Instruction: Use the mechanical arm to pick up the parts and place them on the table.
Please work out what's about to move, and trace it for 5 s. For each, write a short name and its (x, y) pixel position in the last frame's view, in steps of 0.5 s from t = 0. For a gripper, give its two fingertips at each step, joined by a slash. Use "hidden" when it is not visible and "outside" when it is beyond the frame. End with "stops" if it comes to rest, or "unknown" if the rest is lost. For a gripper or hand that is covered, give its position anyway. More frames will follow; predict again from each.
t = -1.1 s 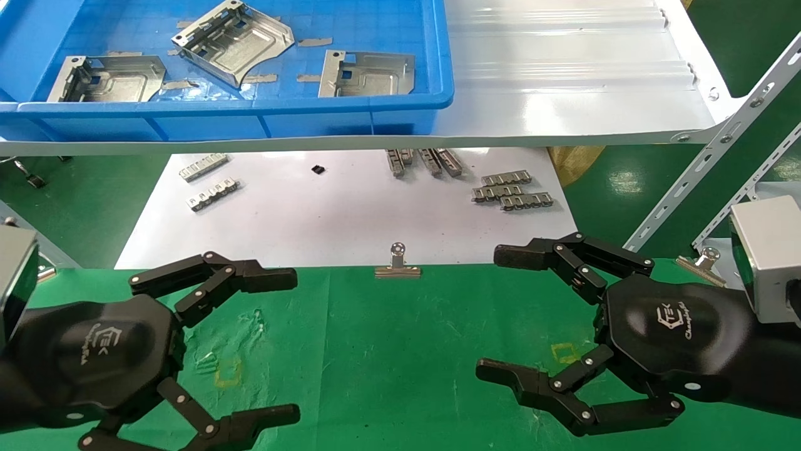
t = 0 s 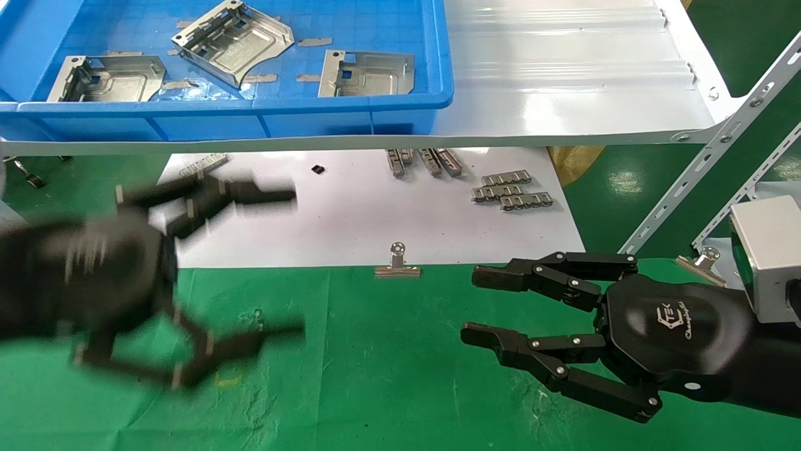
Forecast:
stamped silver metal bracket: (234, 43) (234, 43) (234, 43) (234, 43) (231, 39) (279, 4) (306, 140) (280, 228) (250, 311) (229, 367) (226, 370)
robot's left gripper: (294, 257)/(279, 164) (271, 38)/outside (228, 39)/(186, 2) (212, 40)/(180, 13) (199, 29)/(185, 18) outside (262, 84)/(259, 70) (228, 256)/(228, 244) (217, 319)/(217, 310) (209, 336)/(210, 326) (210, 327)/(209, 306)
robot's right gripper: (469, 335)/(478, 270) (466, 311)/(469, 288) (466, 302)/(467, 296) (466, 302)/(467, 296) (466, 302)/(467, 296) (466, 302)/(467, 296) (466, 309)/(468, 290) (469, 332)/(477, 271) (478, 357)/(490, 256) (483, 365)/(495, 252) (483, 365)/(495, 252)

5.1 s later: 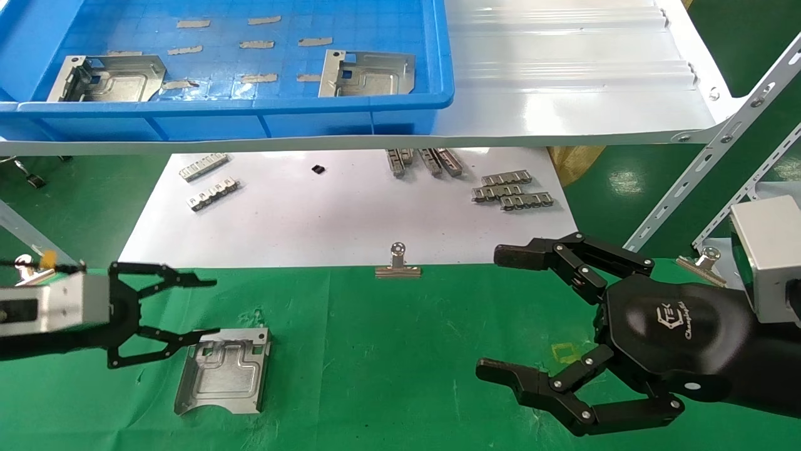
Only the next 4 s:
robot's left gripper: (215, 319)/(212, 293) (225, 307)/(213, 258) (237, 315)/(224, 253) (255, 324)/(244, 254) (269, 346)/(261, 263) (280, 391)/(278, 287) (284, 418)/(284, 301) (283, 412)/(283, 298) (283, 410)/(282, 298)

